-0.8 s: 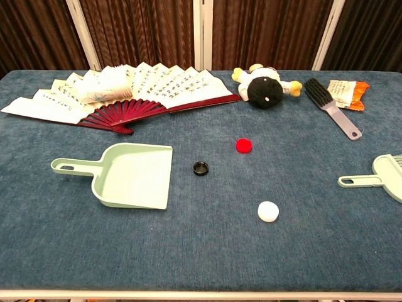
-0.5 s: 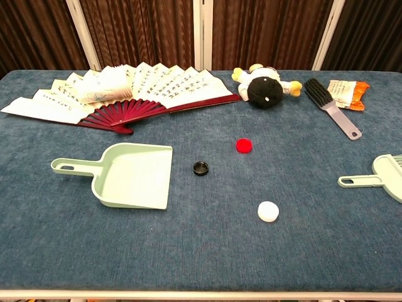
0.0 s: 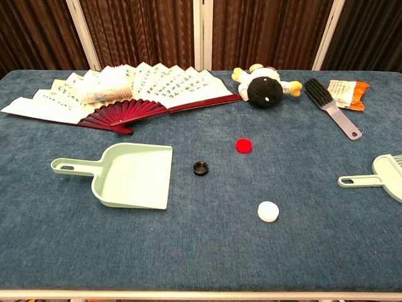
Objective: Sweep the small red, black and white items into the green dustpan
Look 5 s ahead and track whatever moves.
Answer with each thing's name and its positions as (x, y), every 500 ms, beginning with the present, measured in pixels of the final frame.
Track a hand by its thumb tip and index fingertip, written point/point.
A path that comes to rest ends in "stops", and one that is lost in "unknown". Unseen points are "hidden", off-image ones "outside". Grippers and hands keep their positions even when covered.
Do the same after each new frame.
green dustpan: (127, 174) (127, 174) (127, 174) (127, 174) (127, 174) (127, 174) (127, 174) (127, 174) (128, 174) (133, 170) (139, 169)
small green hand broom: (393, 179) (393, 179) (393, 179) (393, 179) (391, 154) (385, 114) (379, 79) (379, 85) (378, 91) (343, 113) (277, 129)
left robot hand: outside outside outside outside outside outside (42, 158)/(59, 132) (68, 180)/(81, 157) (82, 177)/(89, 159) (90, 173)/(95, 156) (97, 170)/(102, 155)
right robot hand: outside (400, 172)/(369, 140) (372, 187)/(353, 166) (366, 189)/(352, 176) (364, 161)/(352, 146) (357, 115)/(347, 98) (347, 74)/(339, 56) (347, 80)/(339, 63) (347, 85)/(340, 68) (316, 100)/(310, 85) (252, 115)/(246, 103)

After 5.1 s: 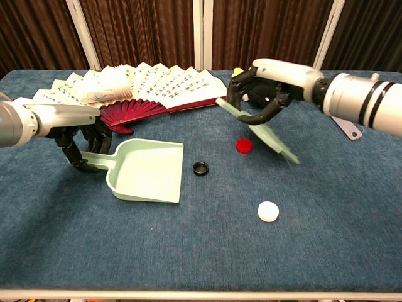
green dustpan: (140, 169) (146, 170) (151, 178) (155, 182) (157, 183) (158, 184) (160, 185) (161, 184) (156, 171) stops
small green hand broom: (262, 132) (216, 151) (183, 148) (263, 168) (271, 191) (218, 178) (169, 168) (141, 152) (244, 108) (305, 134) (301, 150)
red bottle cap: (244, 145) hidden (184, 172) (188, 174) (189, 175) (190, 175) hidden hidden (152, 160) stops
black bottle cap: (200, 168) (200, 168) (194, 182) (197, 186) (199, 188) (200, 188) hidden (160, 190) (155, 174) stops
white bottle cap: (268, 211) (268, 211) (268, 211) (268, 211) (262, 211) (230, 211) (187, 212) (160, 206) (153, 189) stops
left robot hand: (98, 170)/(104, 155) (104, 171)/(111, 155) (108, 177)/(116, 162) (112, 180)/(121, 164) (114, 181)/(122, 164) (115, 181)/(123, 165) (117, 182)/(125, 165) (119, 179)/(125, 162) (114, 158)/(128, 147) (91, 134)/(112, 103) (33, 101)/(51, 61)
right robot hand: (238, 118)/(232, 107) (187, 138)/(180, 125) (153, 130)/(145, 115) (237, 149)/(229, 135) (244, 172)/(239, 158) (188, 159)/(185, 146) (138, 148)/(136, 133) (111, 131)/(110, 115) (214, 89)/(210, 74) (281, 136)/(266, 118) (306, 135)/(274, 94)

